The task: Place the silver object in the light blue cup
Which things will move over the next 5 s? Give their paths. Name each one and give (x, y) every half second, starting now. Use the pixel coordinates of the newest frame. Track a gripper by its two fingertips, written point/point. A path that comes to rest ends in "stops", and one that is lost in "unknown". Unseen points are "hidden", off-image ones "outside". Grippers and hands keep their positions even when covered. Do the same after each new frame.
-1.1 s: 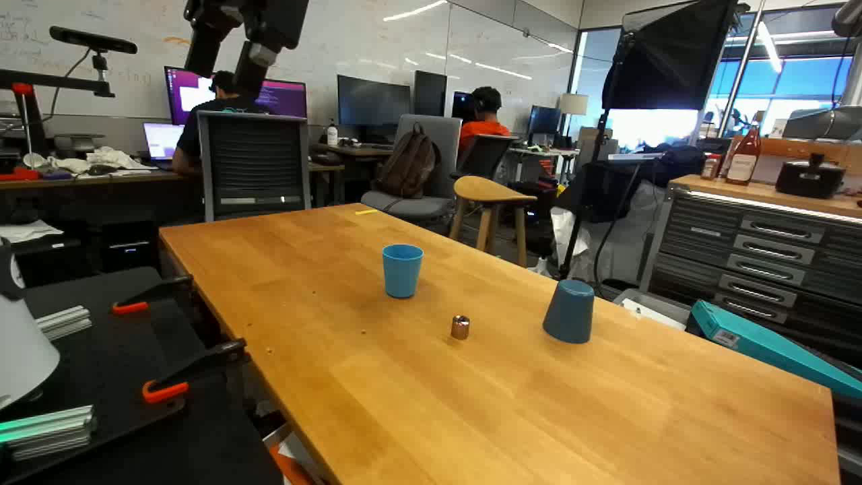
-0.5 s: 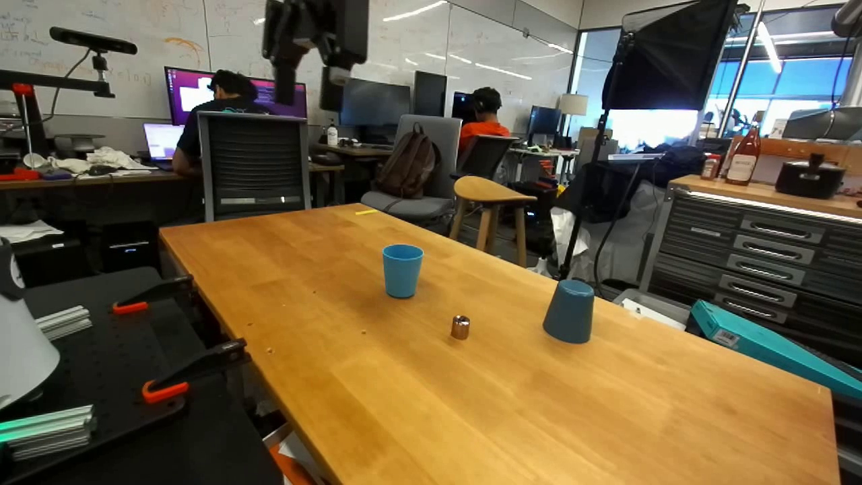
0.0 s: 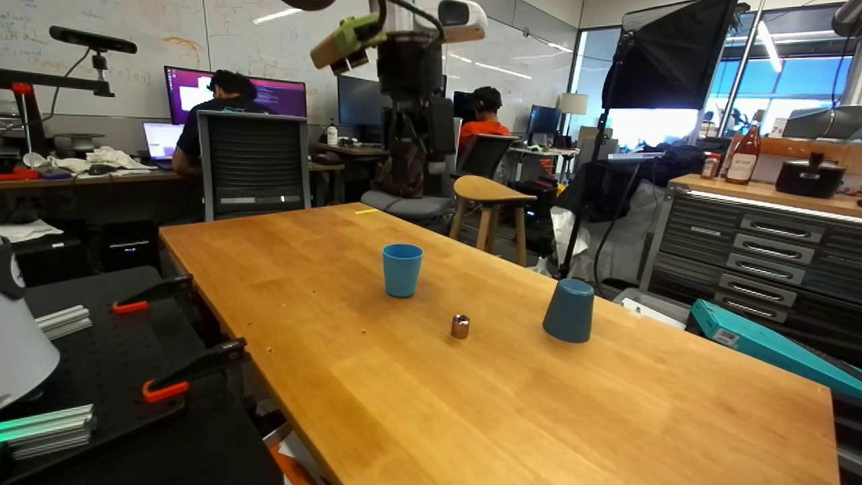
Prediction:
small silver metal cylinder: (461, 326) (461, 326) (461, 326) (461, 326) (459, 317) (454, 282) (448, 248) (431, 221) (403, 225) (394, 246) (396, 252)
gripper: (432, 194)/(401, 185) (457, 278)/(438, 264) (476, 329)/(460, 310) (457, 341)/(447, 324) (471, 338)/(464, 327) (453, 347)/(450, 338) (464, 290)/(460, 282) (438, 227)/(434, 219) (408, 230)/(403, 223) (399, 249)/(395, 241) (405, 256)/(400, 248)

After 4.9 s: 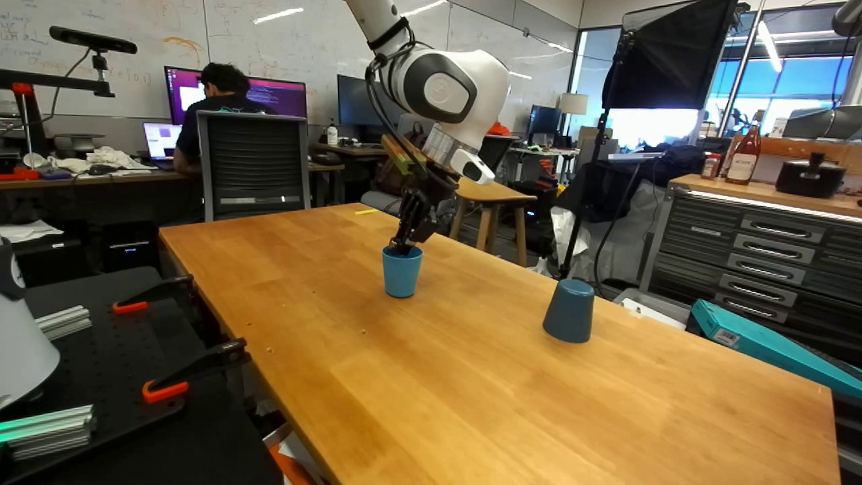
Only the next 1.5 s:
gripper: (402, 255)/(398, 247) (413, 261)/(403, 246) (426, 255)/(408, 234) (459, 185)/(425, 177)

